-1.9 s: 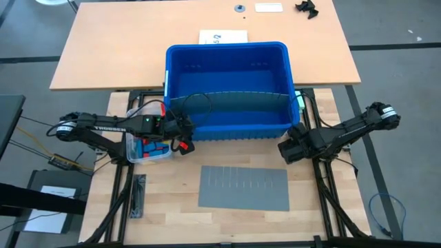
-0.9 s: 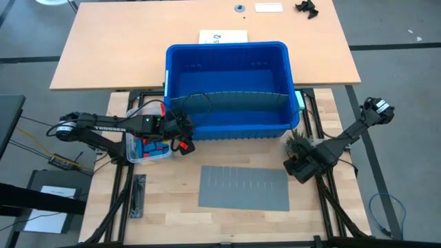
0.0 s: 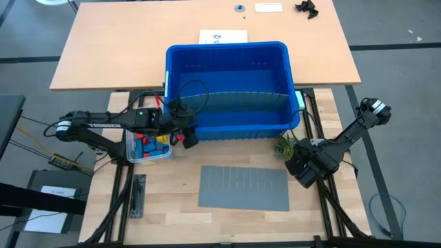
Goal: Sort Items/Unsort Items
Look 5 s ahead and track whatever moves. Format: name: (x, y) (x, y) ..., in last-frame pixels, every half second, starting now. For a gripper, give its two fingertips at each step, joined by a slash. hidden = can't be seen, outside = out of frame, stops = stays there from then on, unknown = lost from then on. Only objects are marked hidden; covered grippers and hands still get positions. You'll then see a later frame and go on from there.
small potted succulent: (291, 147) (291, 145) (294, 146) (294, 146) (293, 144) (292, 142) (291, 140) stops
robot's right gripper: (295, 157)/(304, 152) (297, 149)/(307, 144) (301, 156)/(308, 153) (295, 162)/(300, 157) (289, 162)/(290, 153) (284, 148)/(287, 140) (284, 147)/(287, 140) (291, 136)/(298, 133) (291, 135)/(300, 132) (284, 144)/(291, 141) (284, 142)/(291, 138)

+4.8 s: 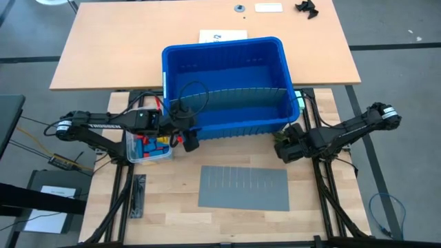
robot's left gripper: (199, 120)/(202, 128) (201, 123)/(204, 131) (203, 125)/(206, 134) (203, 129)/(206, 137) (197, 152)/(200, 159) (195, 171)/(199, 176) (192, 175)/(197, 179) (193, 178)/(198, 183) (194, 176)/(199, 181) (195, 176)/(200, 180) (199, 175)/(203, 180)
robot's right gripper: (285, 142)/(293, 139) (279, 143)/(285, 138) (271, 142)/(278, 136) (268, 145)/(276, 138) (269, 163)/(276, 157) (278, 184)/(286, 180) (286, 193)/(294, 190) (287, 193)/(295, 190) (282, 188)/(290, 186) (270, 181)/(277, 178) (279, 184)/(285, 182)

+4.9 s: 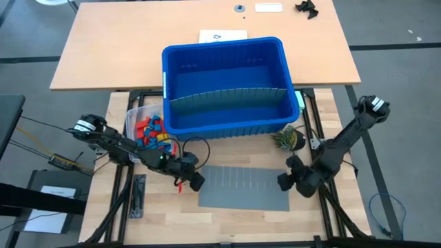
gray slotted divider sheet: (244, 188) (244, 188) (246, 189) (246, 189) (248, 191) (252, 193) (256, 196) (241, 192) stops
robot's left gripper: (199, 175)/(203, 180) (197, 178)/(202, 182) (202, 181)/(207, 185) (203, 180)/(208, 184) (206, 181)/(210, 185) (209, 182)/(213, 186) (216, 186)/(219, 192) (200, 176)/(205, 183) (194, 177)/(199, 183) (191, 177)/(197, 181) (194, 181)/(198, 185)
robot's right gripper: (278, 183)/(284, 180) (286, 188)/(292, 186) (283, 186)/(289, 185) (282, 187)/(286, 185) (281, 190)/(283, 188) (292, 205)/(296, 201) (291, 198)/(295, 194) (289, 200)/(294, 198) (279, 210)/(284, 209) (279, 209)/(284, 207) (277, 203)/(281, 202)

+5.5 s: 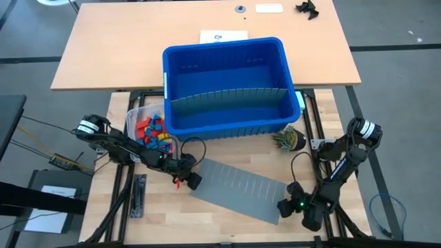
gray slotted divider sheet: (240, 191) (243, 190) (245, 190) (246, 196) (243, 181) (241, 158) (239, 148) (238, 149) (237, 146) (235, 147) (236, 151)
robot's left gripper: (195, 182)/(200, 185) (199, 180)/(203, 183) (202, 180)/(206, 184) (207, 176)/(209, 185) (212, 169)/(212, 180) (213, 173)/(213, 183) (212, 159)/(214, 166) (219, 158)/(220, 162) (215, 161)/(216, 168) (215, 151)/(217, 158) (217, 150)/(218, 150)
robot's right gripper: (275, 202)/(279, 201) (272, 199)/(276, 197) (271, 200)/(271, 200) (274, 211)/(274, 211) (270, 199)/(270, 199) (272, 177)/(272, 176) (270, 175)/(270, 175) (268, 175)/(268, 175) (269, 173)/(269, 173) (267, 174)/(267, 174) (266, 170)/(265, 169)

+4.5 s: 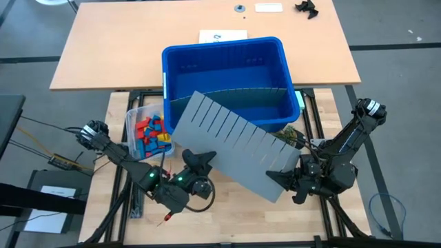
gray slotted divider sheet: (235, 147) (236, 151) (228, 141) (201, 94) (197, 69) (200, 76) (202, 78) (202, 80) (204, 81) (200, 79) (187, 64)
robot's left gripper: (215, 151)/(217, 158) (217, 150)/(218, 150) (200, 133)/(201, 134) (174, 105)/(174, 105) (166, 90)/(167, 91) (169, 99)/(170, 99) (170, 101)/(171, 102) (171, 103)/(172, 103) (172, 103)/(172, 104) (171, 102)/(171, 103) (154, 87)/(155, 88)
robot's right gripper: (267, 174)/(267, 174) (266, 170)/(265, 169) (264, 164)/(263, 162) (257, 147)/(258, 141) (237, 120)/(241, 111) (248, 127)/(249, 118) (255, 131)/(256, 123) (247, 129)/(247, 121) (248, 122)/(248, 118) (245, 113)/(246, 109) (241, 107)/(242, 103)

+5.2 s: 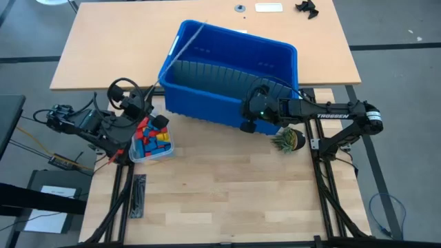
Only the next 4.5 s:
blue plastic bin: (229, 78) (236, 59) (229, 68) (228, 70) (228, 71) (228, 71) (227, 71) (225, 71) (222, 71) (220, 72)
gray slotted divider sheet: (179, 54) (179, 55) (181, 56) (182, 58) (184, 60) (186, 64) (188, 67) (189, 69) stops
robot's left gripper: (154, 86)/(154, 86) (154, 86)/(154, 86) (154, 86)/(155, 87) (155, 87)/(156, 88) (157, 88)/(158, 89) (159, 90)/(160, 90) (160, 91)/(161, 91) stops
robot's right gripper: (241, 102)/(243, 98) (241, 86)/(243, 83) (229, 94)/(231, 91) (224, 102)/(226, 98) (230, 110)/(234, 97) (269, 124)/(268, 111) (274, 117)/(273, 107) (269, 115)/(269, 111) (256, 123)/(256, 118) (240, 130)/(241, 126)

